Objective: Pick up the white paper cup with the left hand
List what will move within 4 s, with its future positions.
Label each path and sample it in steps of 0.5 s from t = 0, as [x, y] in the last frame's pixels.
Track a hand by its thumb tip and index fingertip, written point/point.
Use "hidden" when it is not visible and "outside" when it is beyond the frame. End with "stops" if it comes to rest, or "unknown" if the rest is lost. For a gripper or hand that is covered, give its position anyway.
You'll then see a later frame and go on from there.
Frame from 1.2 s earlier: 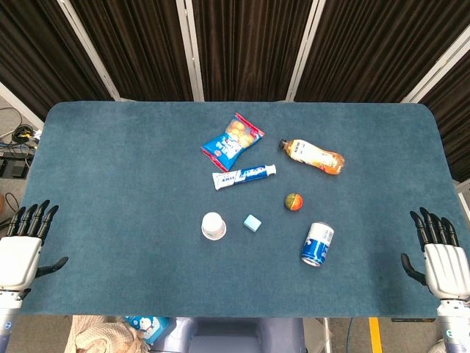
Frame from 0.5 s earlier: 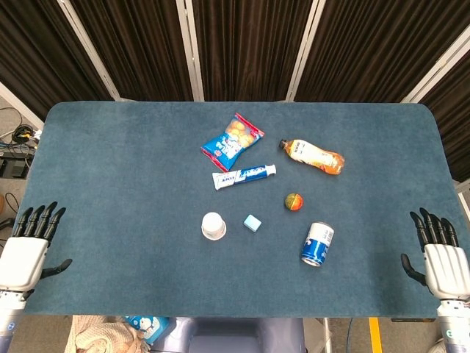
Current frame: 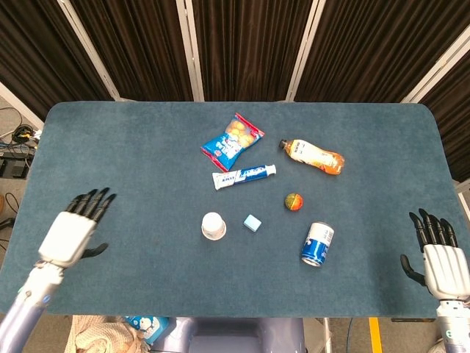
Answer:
white paper cup: [214, 226] [214, 226] [214, 226] [214, 226] [216, 224] [228, 218] [243, 219] [254, 222] [255, 224]
left robot hand: [107, 245]/[115, 194] [163, 232]/[179, 189] [198, 233]/[217, 195] [208, 234]/[224, 202] [214, 234]/[224, 207] [226, 228]/[237, 200] [241, 229]/[252, 202] [252, 231]/[264, 207] [246, 231]/[262, 202]
right robot hand: [402, 256]/[410, 213] [405, 256]/[413, 213] [408, 256]/[417, 213] [409, 256]/[419, 213] [408, 256]/[419, 213] [409, 256]/[420, 213] [411, 256]/[423, 213] [413, 256]/[426, 214] [415, 257]/[428, 214]

